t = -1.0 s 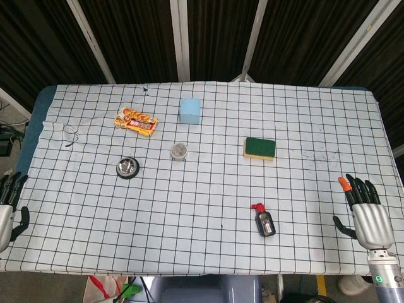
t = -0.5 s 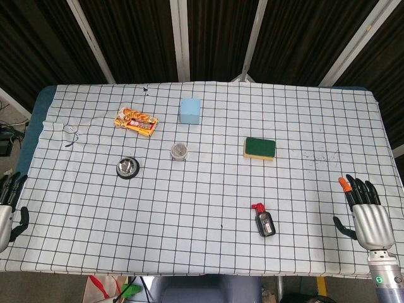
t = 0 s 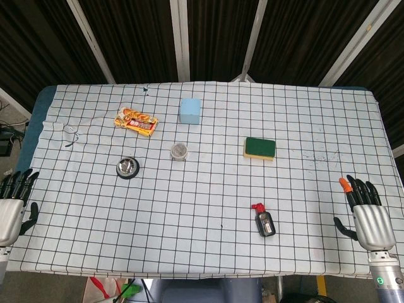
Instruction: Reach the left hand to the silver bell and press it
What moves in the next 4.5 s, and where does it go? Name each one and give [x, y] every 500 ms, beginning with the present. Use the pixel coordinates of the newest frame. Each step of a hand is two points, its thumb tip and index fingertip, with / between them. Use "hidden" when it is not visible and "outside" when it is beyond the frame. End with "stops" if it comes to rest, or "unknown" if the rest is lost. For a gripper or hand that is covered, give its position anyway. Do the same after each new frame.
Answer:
left robot hand: [34, 203]/[38, 173] [66, 185]/[73, 159] [100, 172]/[110, 149] [124, 171]/[134, 150] [133, 175]/[143, 154] [133, 174]/[144, 153] [133, 176]/[143, 156] [132, 169]/[143, 148] [80, 187]/[88, 160] [54, 201]/[60, 173]

